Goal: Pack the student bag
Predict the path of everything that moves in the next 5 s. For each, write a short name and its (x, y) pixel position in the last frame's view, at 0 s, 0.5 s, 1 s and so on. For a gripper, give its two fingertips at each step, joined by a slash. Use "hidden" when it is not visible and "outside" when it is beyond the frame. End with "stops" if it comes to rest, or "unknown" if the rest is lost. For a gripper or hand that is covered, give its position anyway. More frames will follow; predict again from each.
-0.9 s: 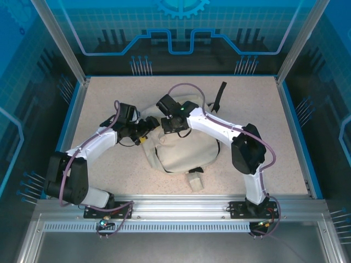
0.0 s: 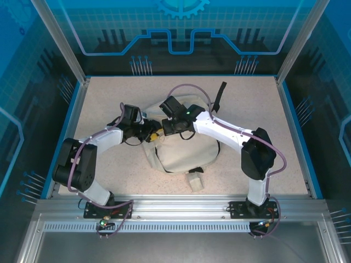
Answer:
beige backpack: (180, 134) (182, 134) (184, 133) (187, 132) (191, 131) (191, 130) (188, 130) (179, 128) (173, 126) stops
robot's left gripper: (158, 135)/(163, 130) (165, 136)/(165, 135) (161, 137)/(162, 136) (158, 137)/(162, 134) (175, 133)/(182, 132) (178, 133)/(179, 133) (172, 131)/(173, 131) (164, 124)/(164, 124) (151, 120)/(162, 118) (172, 138)/(182, 138) (180, 144)/(189, 144)
robot's right gripper: (169, 128)/(169, 128) (172, 130)/(172, 130) (185, 122)/(185, 122) (199, 115)/(199, 115) (195, 115)/(195, 115) (201, 113)/(201, 113) (211, 109)/(211, 109) (208, 115)/(208, 115) (211, 124)/(224, 127) (204, 144)/(213, 146) (205, 142)/(206, 142)

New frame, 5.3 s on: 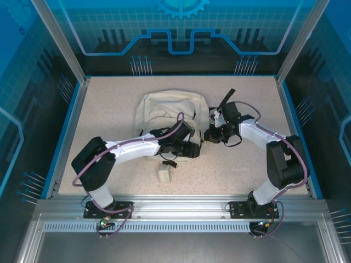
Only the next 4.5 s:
robot's left gripper: (188, 153)/(197, 153) (193, 153)/(198, 154) (195, 154)/(195, 154) (195, 152)/(195, 153) (170, 127)/(187, 127) (110, 121)/(129, 114) (95, 128)/(115, 122) (108, 124)/(127, 122) (111, 125)/(129, 123) (111, 123)/(129, 122)
robot's right gripper: (204, 140)/(204, 140) (200, 136)/(200, 136) (204, 131)/(204, 131) (202, 122)/(203, 122) (212, 101)/(231, 104) (241, 116)/(261, 119) (242, 124)/(262, 126) (233, 122)/(252, 122) stops

